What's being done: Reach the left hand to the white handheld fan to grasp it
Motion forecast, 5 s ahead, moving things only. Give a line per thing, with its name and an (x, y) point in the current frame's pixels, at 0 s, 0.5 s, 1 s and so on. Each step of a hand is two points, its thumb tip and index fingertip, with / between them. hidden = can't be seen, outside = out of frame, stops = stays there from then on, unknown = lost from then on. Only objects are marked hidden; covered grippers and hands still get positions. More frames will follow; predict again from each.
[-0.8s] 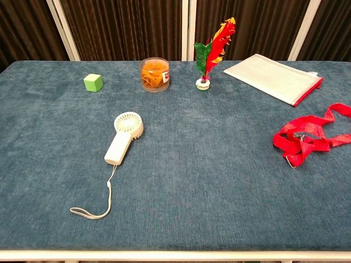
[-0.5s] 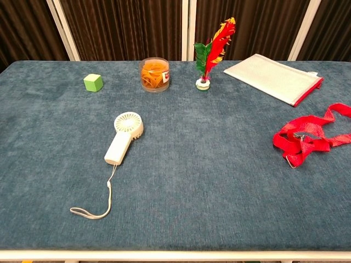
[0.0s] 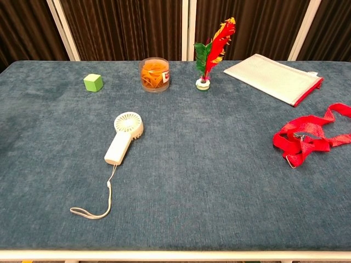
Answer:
white and black robot hand: outside outside (50, 144)/(83, 117) (73, 152)/(104, 126) (91, 159)/(120, 133) (99, 160)/(126, 136) (98, 155)/(125, 132) (96, 156)/(123, 133) (95, 158)/(122, 135) (95, 161)/(122, 136) (90, 147)/(116, 123)

